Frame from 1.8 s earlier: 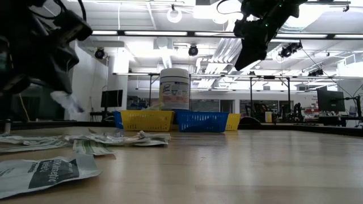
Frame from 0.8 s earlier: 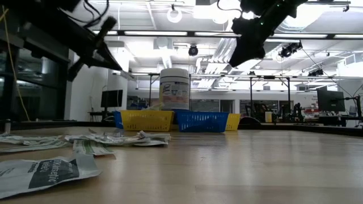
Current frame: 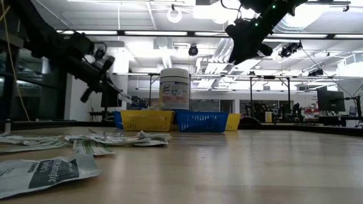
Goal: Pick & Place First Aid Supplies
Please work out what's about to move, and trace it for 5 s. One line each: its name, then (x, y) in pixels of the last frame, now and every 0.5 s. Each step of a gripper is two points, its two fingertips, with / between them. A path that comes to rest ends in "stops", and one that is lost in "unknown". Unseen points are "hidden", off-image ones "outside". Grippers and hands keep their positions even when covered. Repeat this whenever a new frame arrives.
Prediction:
small white and blue packet: (125, 99) (132, 109) hidden hidden hidden hidden hidden hidden hidden hidden hidden
robot's left gripper: (121, 92)/(121, 92) (127, 105)/(127, 105) (126, 107)/(130, 103) (117, 92)/(121, 88) (57, 90)/(64, 87) (32, 97)/(42, 94) outside/(9, 115) outside/(1, 135) outside/(6, 124) outside/(2, 135) outside

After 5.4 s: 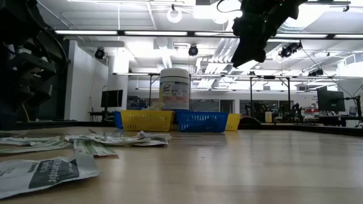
small white and blue packet: (12, 133) (65, 95) (110, 67) (121, 80) (123, 95) (131, 105) (140, 106) hidden hidden hidden hidden
robot's left gripper: outside (72, 87)/(72, 87) (107, 65)/(107, 65) (117, 77)/(117, 77) (121, 92)/(121, 92) (129, 101)/(129, 101) (135, 104)/(135, 104) (128, 111)/(128, 111) (125, 112)/(129, 111) (126, 94)/(131, 92) (109, 92)/(113, 89)

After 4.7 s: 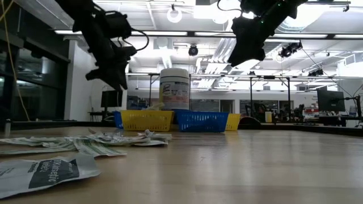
small white sachet: (98, 133) (98, 133) (98, 133) (98, 133) (98, 134) (98, 134) (105, 128) (135, 97) (165, 65) (181, 50) (183, 49)
robot's left gripper: (121, 92)/(126, 89) (105, 88)/(107, 85) (88, 92)/(82, 89) (90, 120)/(76, 121) (103, 126)/(90, 131) (95, 138)/(85, 142) (91, 134)/(90, 135) (114, 108)/(114, 108) (162, 61)/(162, 61) (173, 53)/(173, 53) (175, 53)/(175, 53)
robot's right gripper: (229, 62)/(232, 66) (229, 62)/(231, 66) (230, 63)/(232, 66) (230, 63)/(232, 66) (231, 64)/(233, 67) (232, 64)/(234, 67) (233, 65)/(234, 68) (233, 65)/(234, 68) (219, 43)/(221, 51) (197, 39)/(200, 48) (191, 34)/(195, 47)

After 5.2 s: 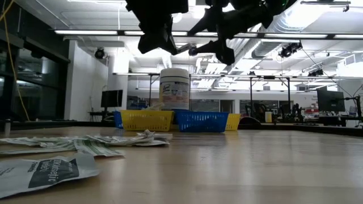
small white sachet: (183, 49) (183, 49) (183, 49) (184, 51) (191, 63) (210, 86) hidden hidden hidden hidden hidden
robot's left gripper: (175, 53)/(175, 53) (175, 53)/(175, 53) (175, 53)/(175, 53) (175, 53)/(175, 54) (172, 46)/(172, 53) (135, 68)/(139, 71) (135, 68)/(140, 59) (122, 66)/(125, 56) (114, 73)/(115, 62) (78, 105)/(80, 95) (53, 111)/(57, 100)
robot's right gripper: (189, 34)/(193, 50) (184, 39)/(187, 49) (185, 42)/(186, 44) (186, 43)/(186, 43) (194, 56)/(194, 56) (214, 83)/(214, 83) (207, 98)/(207, 98) (208, 110)/(208, 110) (204, 105)/(209, 110) (213, 84)/(219, 92) (226, 67)/(233, 75)

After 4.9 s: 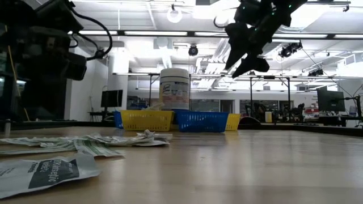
robot's left gripper: (55, 111)/(58, 99) (36, 130)/(43, 120) (28, 145)/(36, 135) (30, 148)/(37, 138) (30, 151)/(35, 141) (34, 150)/(37, 144) stops
robot's right gripper: (226, 70)/(232, 78) (226, 66)/(233, 74) (225, 64)/(232, 72) (225, 63)/(232, 72) (224, 62)/(232, 71) (220, 55)/(227, 65) (167, 26)/(171, 40) (136, 38)/(136, 39) (84, 57)/(84, 57) (67, 109)/(67, 109) (57, 113)/(57, 113)

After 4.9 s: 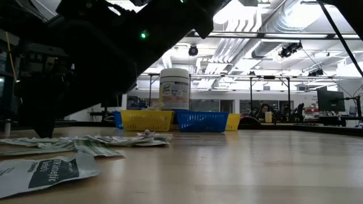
white and green bandage packet: (37, 141) (37, 141) (37, 141) (34, 141) (33, 140) (34, 139) (34, 138) (35, 138) (37, 137) (44, 134) (95, 107)
robot's left gripper: (33, 149)/(35, 143) (33, 149)/(35, 143) (33, 149)/(35, 143) (34, 149)/(35, 143) (30, 146)/(31, 139) (41, 142)/(43, 135) (54, 139)/(57, 131) (49, 137)/(50, 132) (47, 135)/(47, 134) (52, 127)/(52, 127) (88, 102)/(88, 102)
robot's right gripper: (59, 112)/(59, 112) (56, 114)/(56, 114) (59, 129)/(59, 129) (57, 140)/(57, 140) (64, 143)/(64, 143) (61, 140)/(61, 140) (58, 141)/(58, 141) (60, 141)/(60, 141) (61, 136)/(61, 136) (96, 56)/(99, 58) (157, 26)/(159, 27)

